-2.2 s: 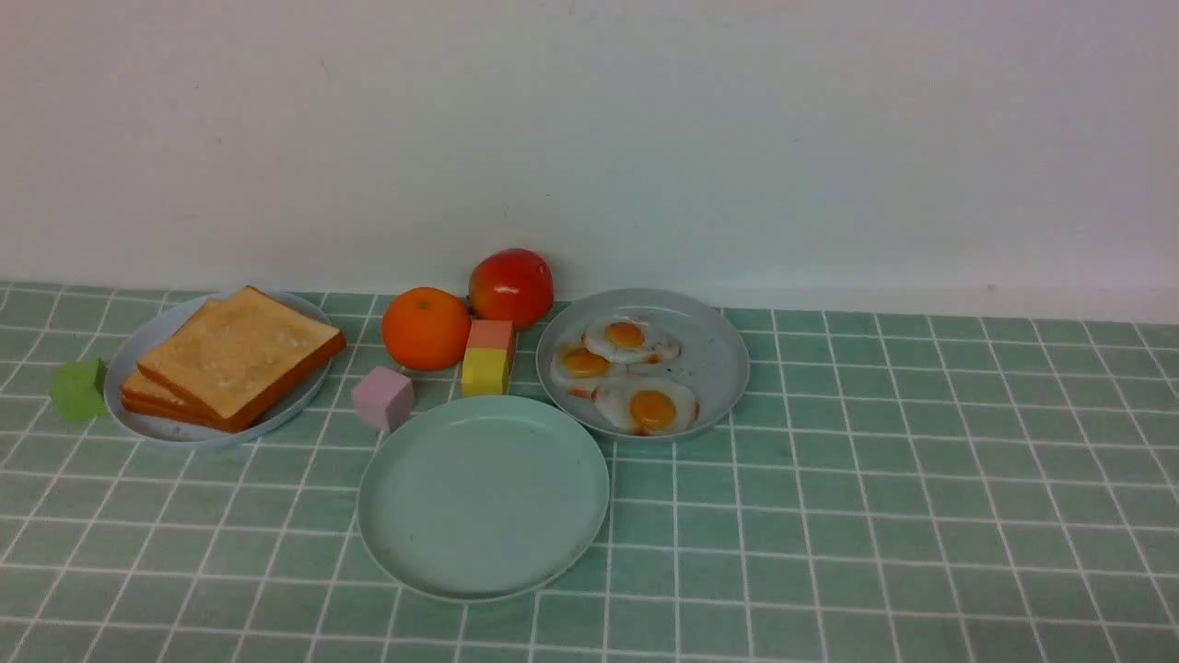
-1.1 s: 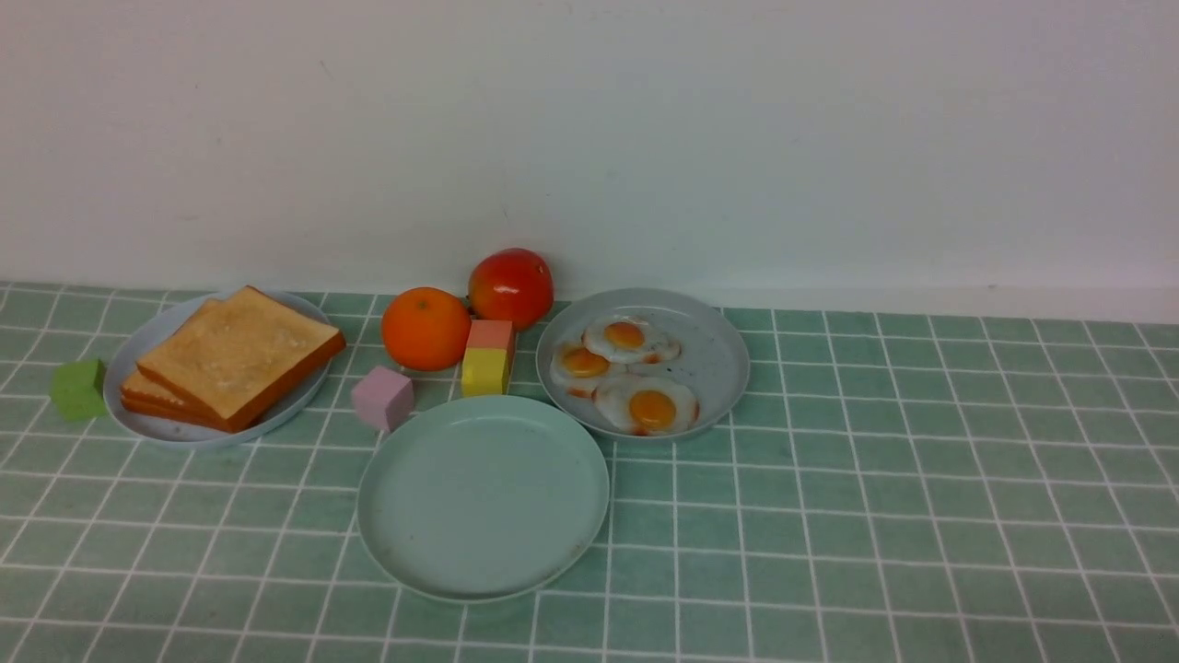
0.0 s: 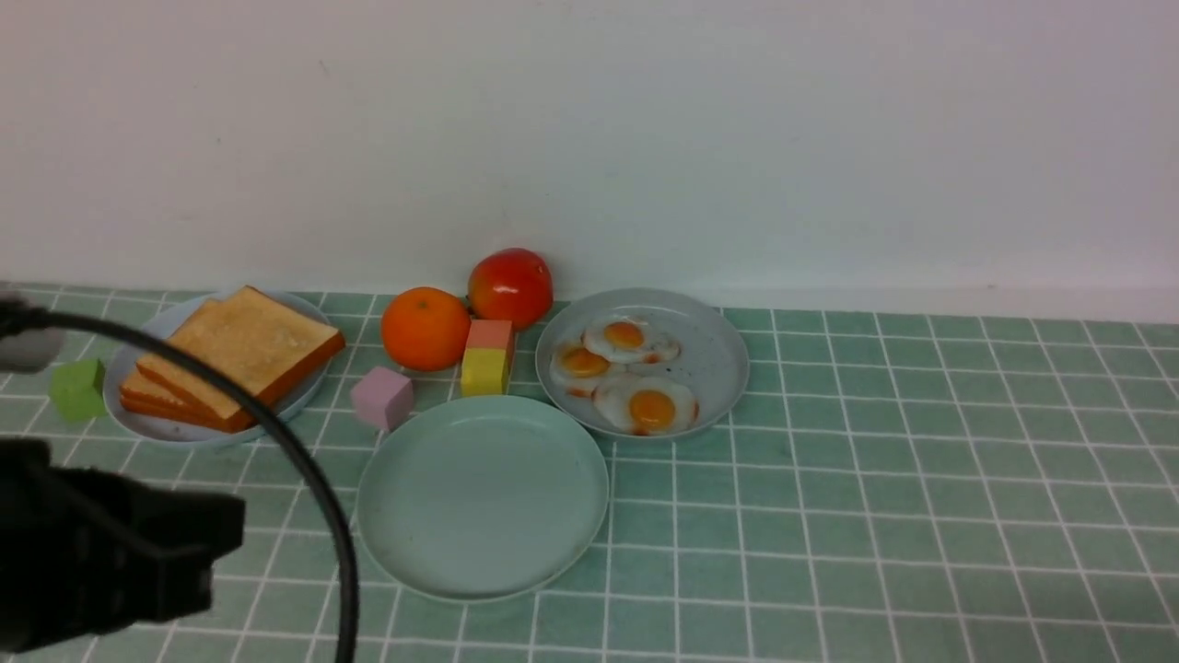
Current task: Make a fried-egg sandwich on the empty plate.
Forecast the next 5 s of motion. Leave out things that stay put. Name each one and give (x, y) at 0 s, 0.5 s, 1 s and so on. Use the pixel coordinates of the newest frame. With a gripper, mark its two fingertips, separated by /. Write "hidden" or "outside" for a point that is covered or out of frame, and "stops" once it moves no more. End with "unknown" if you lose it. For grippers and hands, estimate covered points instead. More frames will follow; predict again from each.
slice of toast: (241, 354) (241, 354) (241, 354) (241, 354) (241, 354) (240, 344) (290, 342) (473, 457) (489, 487) (490, 503) (490, 503)
robot's left gripper: (225, 524)/(225, 524) (301, 533)/(301, 533) (307, 405)/(307, 405) (242, 344)/(270, 357) (241, 351)/(293, 383) (253, 367)/(281, 389) (287, 294)/(297, 298) (500, 471)/(507, 479) (481, 459)/(527, 508) (382, 337)/(382, 337) (194, 508)/(194, 508)
robot's right gripper: outside outside (1171, 501)/(1173, 500) (1122, 520)/(1124, 519) (1110, 522)/(1114, 520) (1099, 521)/(1103, 517) (1097, 523)/(1102, 519) (1092, 542)/(1098, 536) (1069, 517)/(1106, 486) (862, 372)/(896, 370) (713, 345)/(730, 321)

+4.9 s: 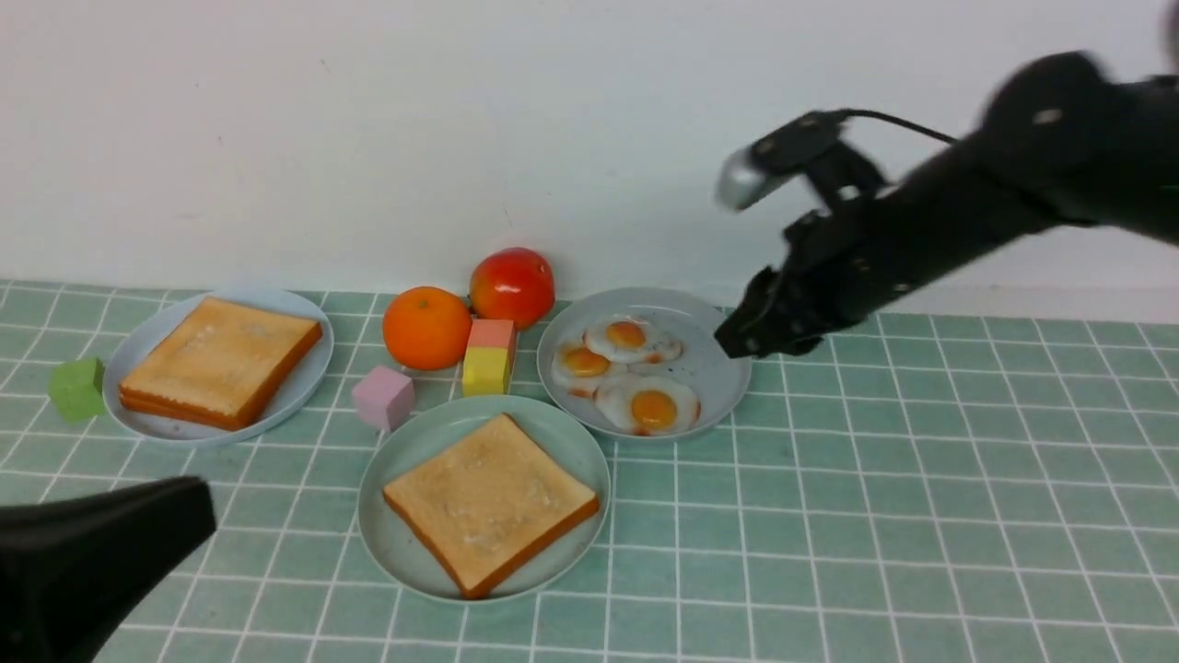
fried egg: (630, 341) (630, 341) (627, 339) (628, 339) (631, 339) (634, 339) (596, 350) (494, 488) stops
robot's left gripper: (205, 500)/(205, 500) (193, 496)/(193, 496) (194, 487)/(194, 487) (194, 481)/(194, 481) (194, 481)/(194, 481) (194, 481)/(194, 481) (166, 510)/(166, 510) (159, 510)/(160, 510) (157, 518)/(159, 519) (227, 608)/(230, 608) (278, 432)/(278, 432)
robot's right gripper: (723, 342)/(744, 324) (673, 386)/(683, 333) (655, 374)/(669, 319) (644, 371)/(656, 317) (652, 366)/(656, 337) (657, 369)/(658, 357) (605, 391)/(607, 377) (499, 521)/(501, 505) (503, 509)/(506, 484) (574, 509)/(594, 420) (948, 494)/(951, 487)

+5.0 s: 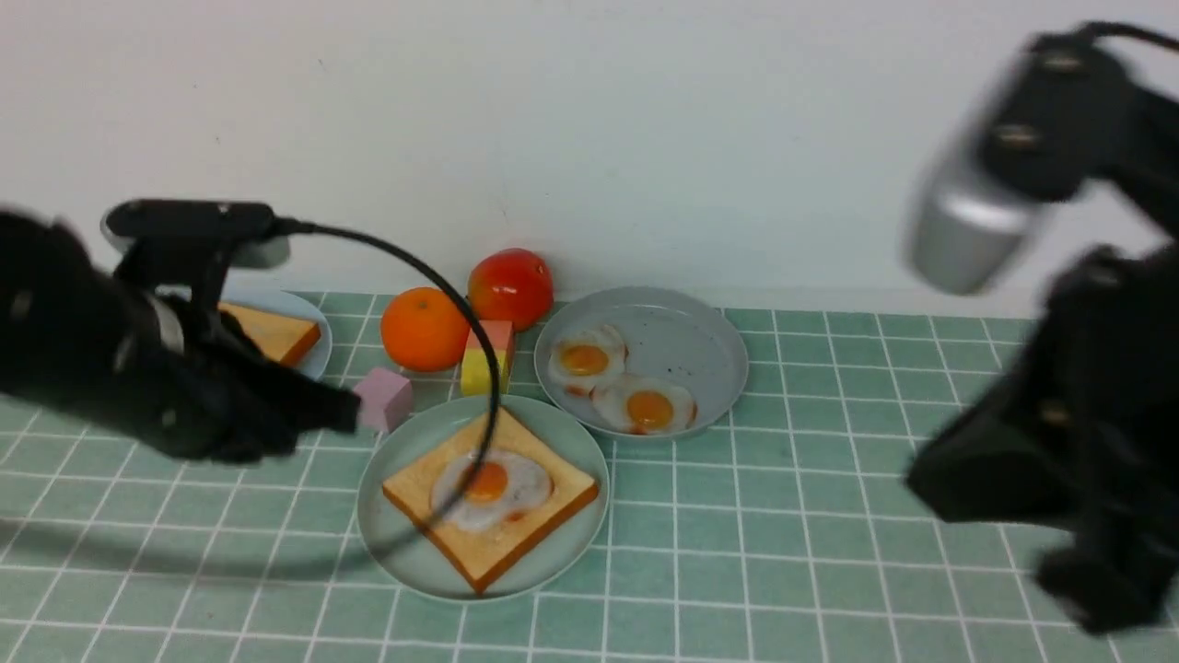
slice of toast: (221, 361) (218, 361) (281, 386) (368, 419) (454, 453) (480, 476) (483, 488) stops
robot's left gripper: (285, 438)/(285, 438) (233, 347)/(259, 352) (238, 361)/(286, 375) (266, 309)/(271, 311) (512, 455)/(516, 459) (526, 480)/(533, 489) (515, 443)/(556, 479) (367, 404)/(367, 404) (100, 568)/(100, 568) (134, 600)/(134, 600) (137, 604)/(137, 604)
robot's right gripper: (923, 492)/(929, 479) (1176, 601)/(1176, 600) (1143, 561)/(1144, 558) (1146, 573)/(1149, 567) (1163, 613)/(1166, 606) (1161, 650)/(1164, 640) (1167, 640)/(1171, 627) outside outside outside (1145, 635)/(1148, 634)

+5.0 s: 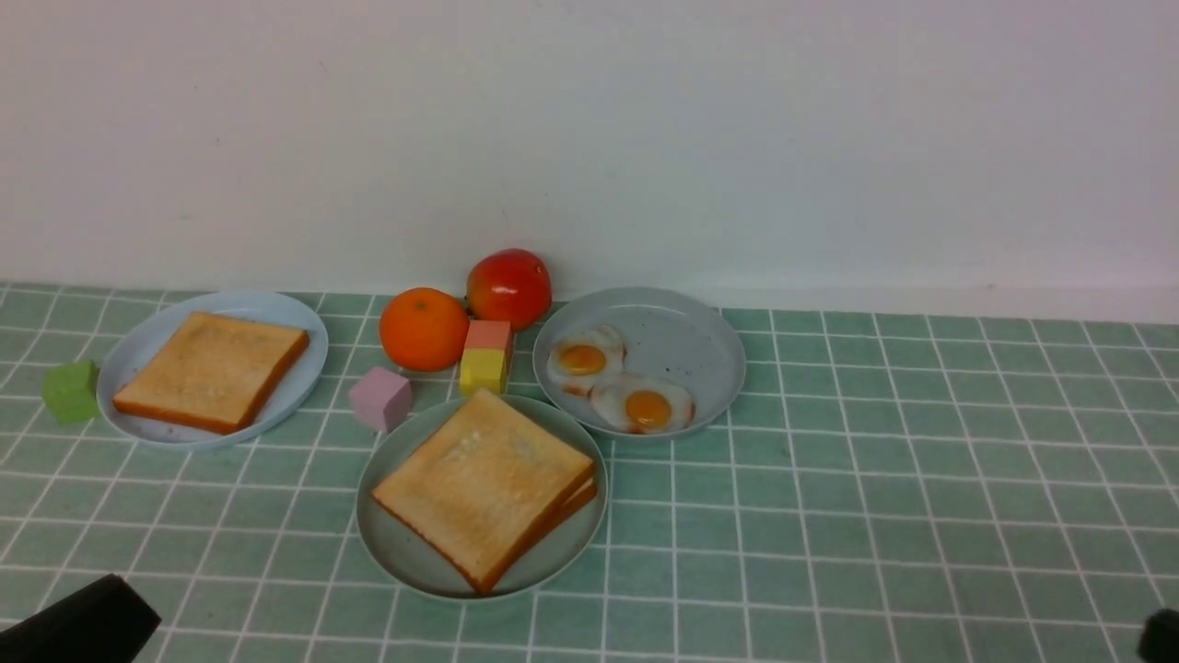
robot's left gripper: (137, 604)/(137, 604) (139, 605)/(139, 606) (138, 604)/(140, 607) (138, 605)/(141, 608) (139, 605)/(142, 608) (97, 570)/(99, 571) outside outside stops
robot's right gripper: (1145, 635)/(1148, 634) outside outside outside outside outside stops

